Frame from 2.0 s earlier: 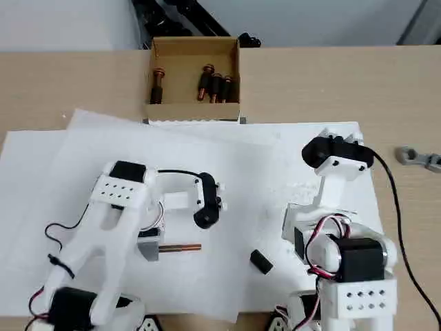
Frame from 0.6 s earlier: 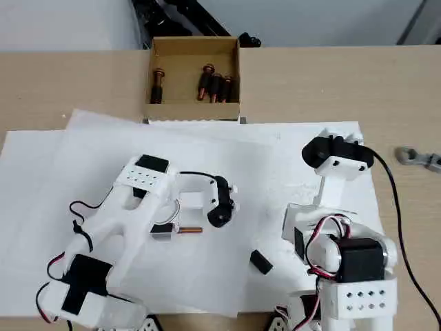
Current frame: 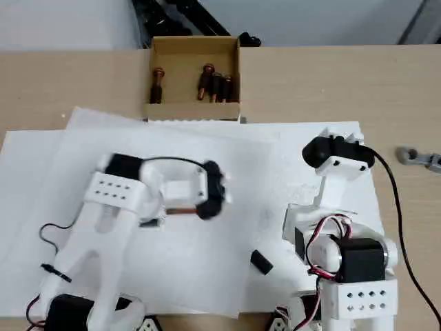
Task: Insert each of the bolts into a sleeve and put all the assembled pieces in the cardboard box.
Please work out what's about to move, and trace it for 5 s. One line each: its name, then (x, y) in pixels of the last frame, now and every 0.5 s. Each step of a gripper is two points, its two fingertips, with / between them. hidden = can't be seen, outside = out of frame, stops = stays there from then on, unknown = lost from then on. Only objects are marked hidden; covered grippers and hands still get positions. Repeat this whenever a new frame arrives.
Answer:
copper bolt: (175, 211) (163, 181) (164, 181) (164, 181) (164, 181) (164, 181) (164, 181) (165, 185) (164, 185) (154, 180) (146, 168)
left gripper: (157, 205)/(158, 223) (140, 174)/(139, 190) (141, 175)/(149, 184) (142, 175)/(159, 179) (143, 177)/(167, 175) (141, 180)/(164, 176) (139, 183)/(161, 176) (139, 186)/(158, 178) (141, 184)/(157, 177) (143, 170)/(153, 167) (139, 156)/(149, 155)
right gripper: (291, 225)/(298, 226) (291, 225)/(298, 226) (291, 225)/(298, 226) (291, 225)/(298, 226) (290, 225)/(297, 226) (285, 228)/(292, 228) (279, 231)/(287, 230) (277, 232)/(285, 231) (277, 232)/(285, 231) (276, 231)/(283, 230) (270, 228)/(278, 227)

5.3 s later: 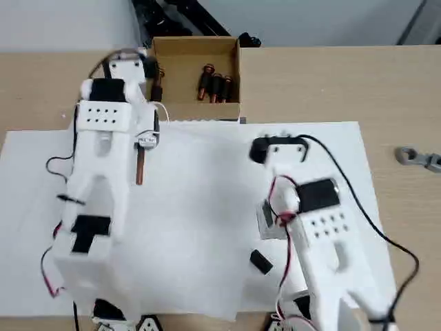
copper bolt: (141, 161) (130, 168) (123, 176) (123, 181) (124, 183) (125, 186) (126, 190) (127, 196) stops
left gripper: (137, 148)/(146, 148) (126, 153)/(136, 154) (117, 163)/(130, 164) (120, 166)/(133, 167) (121, 168)/(134, 170) (122, 170)/(135, 172) (123, 175)/(136, 177) (124, 181)/(136, 183) stops
right gripper: (266, 226)/(274, 225) (262, 231)/(271, 227) (253, 247)/(273, 235) (250, 249)/(275, 235) (252, 255)/(275, 239) (256, 262)/(274, 244) (256, 267)/(273, 248) (253, 269)/(270, 251) (253, 268)/(268, 254) (255, 265)/(267, 256) (254, 250)/(265, 242)

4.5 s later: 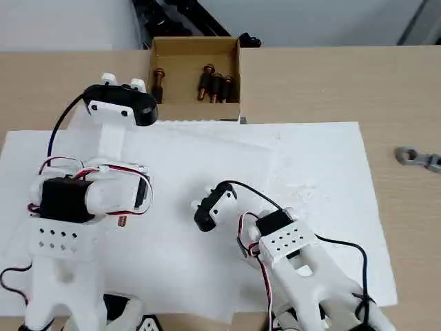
copper bolt: (127, 196) (127, 196) (127, 195) (130, 163) (124, 108) (140, 86) (172, 89) (195, 97) (199, 112) (204, 124) (204, 127)
black sleeve: hidden hidden hidden (251, 165) (242, 155) (229, 157) (218, 165) (209, 164) stops
left gripper: (124, 181)/(136, 183) (124, 181)/(136, 183) (125, 180)/(137, 182) (126, 147)/(139, 149) (116, 92)/(132, 92) (131, 69)/(149, 69) (163, 71)/(183, 71) (186, 79)/(206, 79) (191, 94)/(211, 95) (196, 106)/(215, 108) (197, 108)/(216, 111)
right gripper: (255, 265)/(267, 256) (254, 250)/(265, 242) (257, 218)/(269, 211) (248, 181)/(264, 175) (232, 154)/(249, 147) (218, 153)/(236, 145) (207, 160)/(224, 151) (200, 161)/(214, 150) stops

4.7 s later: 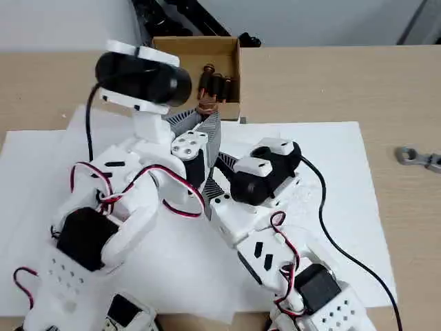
copper bolt: (205, 128) (204, 126) (202, 123) (202, 123) (204, 130) (206, 137) (211, 140) (211, 140) hidden (213, 156) hidden
left gripper: (198, 110)/(217, 113) (196, 107)/(215, 110) (194, 104)/(212, 107) (193, 104)/(212, 107) (196, 111)/(214, 114) (199, 119)/(217, 122) (202, 122)/(235, 126) (205, 128)/(243, 136) (172, 120)/(205, 125) (120, 100)/(137, 102) (80, 99)/(90, 101)
right gripper: (202, 162)/(217, 152) (201, 162)/(216, 152) (200, 161)/(215, 152) (200, 161)/(215, 152) (201, 162)/(216, 152) (202, 163)/(217, 153) (202, 163)/(217, 153) (202, 163)/(217, 153) (198, 160)/(214, 150) (204, 139)/(221, 129) (210, 89)/(226, 82)

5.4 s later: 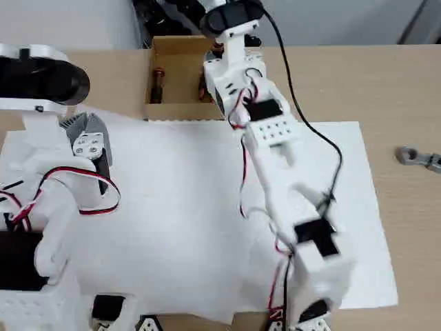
copper bolt: (216, 61) (208, 68) (205, 76) (192, 80) (179, 83) (168, 86) stops
left gripper: (85, 114)/(94, 114) (92, 123)/(100, 123) (92, 123)/(100, 123) (95, 123)/(102, 124) (97, 124)/(104, 124) (98, 125)/(105, 126) (94, 129)/(101, 129) (91, 132)/(98, 132) (105, 170)/(111, 170) (114, 194)/(121, 194) (116, 199)/(123, 199)
right gripper: (208, 55)/(223, 51) (201, 61)/(214, 57) (198, 70)/(218, 63) (208, 56)/(230, 50) (218, 43)/(241, 37) (232, 46)/(254, 41) (263, 113)/(279, 111) (294, 181)/(303, 181) (301, 211)/(308, 210) (294, 223)/(301, 221) (287, 235)/(294, 234)

